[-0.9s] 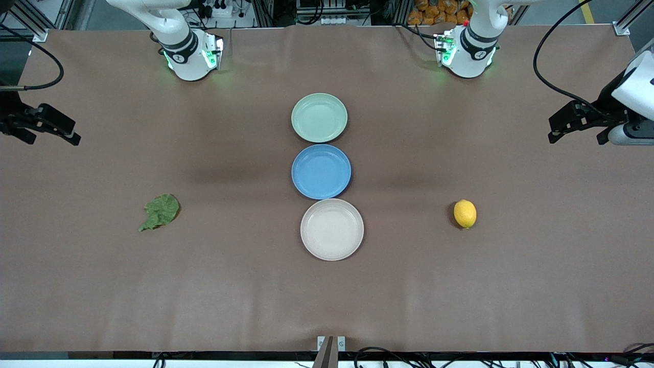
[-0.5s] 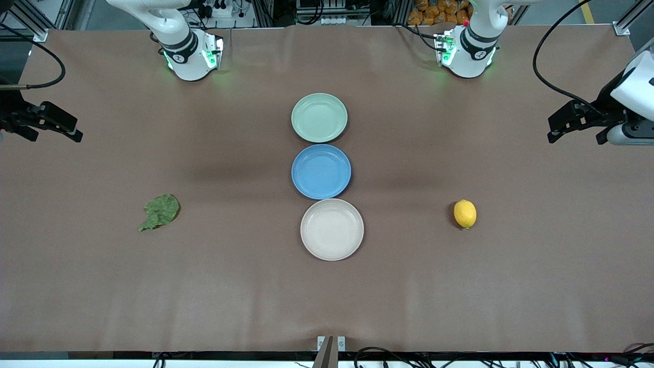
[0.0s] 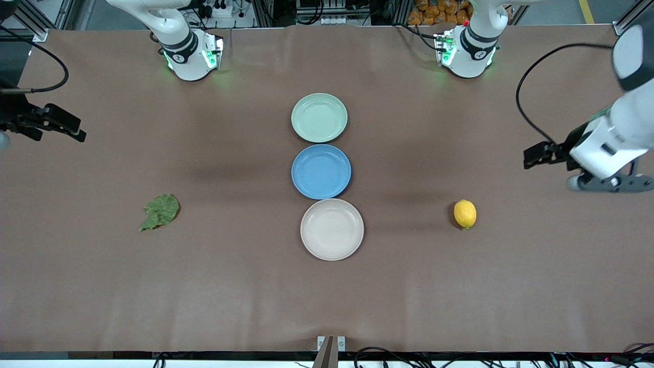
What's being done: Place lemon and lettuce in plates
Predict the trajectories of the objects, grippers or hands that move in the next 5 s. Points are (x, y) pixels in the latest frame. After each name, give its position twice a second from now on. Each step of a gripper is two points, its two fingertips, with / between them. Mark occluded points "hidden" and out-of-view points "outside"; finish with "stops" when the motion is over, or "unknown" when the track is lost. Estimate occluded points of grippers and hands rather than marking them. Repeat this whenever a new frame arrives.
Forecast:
yellow lemon: (465, 214) (465, 214) (465, 214) (465, 214) (465, 214) (465, 215) (466, 218) (466, 225) (449, 230) (409, 230) (366, 231)
green lettuce leaf: (160, 212) (160, 212) (160, 212) (160, 212) (160, 212) (159, 205) (156, 192) (178, 161) (244, 125) (295, 115) (312, 118)
robot's left gripper: (526, 166)/(565, 167) (489, 198)/(524, 201) (471, 218)/(503, 222) (458, 216)/(487, 219) (450, 212)/(478, 215) (452, 214)/(471, 216) (454, 220)/(474, 221) (458, 227)/(479, 225) (443, 234)/(463, 228) (402, 237)/(421, 229) (352, 235)/(369, 227)
robot's right gripper: (43, 137)/(83, 138) (72, 156)/(108, 158) (113, 190)/(142, 193) (131, 207)/(158, 210) (146, 215)/(164, 218) (156, 217)/(159, 217) (153, 199)/(153, 199) (170, 164)/(170, 164) (241, 132)/(242, 132) (298, 112)/(299, 112) (315, 121)/(316, 121)

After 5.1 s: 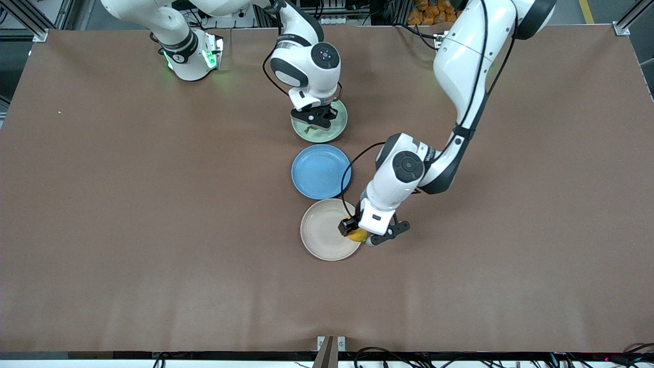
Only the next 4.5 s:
yellow lemon: (355, 231) (344, 234) (337, 236) stops
robot's left gripper: (343, 234)/(360, 226) (329, 236)/(349, 227) (341, 248)/(363, 238) (398, 255)/(423, 245) (443, 228)/(473, 223) (471, 199)/(502, 195) (509, 184)/(544, 180) (525, 161)/(565, 161) (525, 156)/(566, 158) (528, 156)/(570, 157)
robot's right gripper: (315, 120)/(317, 120) (309, 107)/(329, 114) (273, 91)/(305, 100) (208, 127)/(244, 134) (130, 169)/(167, 174) (91, 182)/(128, 185) (67, 187)/(103, 191) (50, 189)/(88, 194) (30, 167)/(70, 172) (21, 141)/(63, 146)

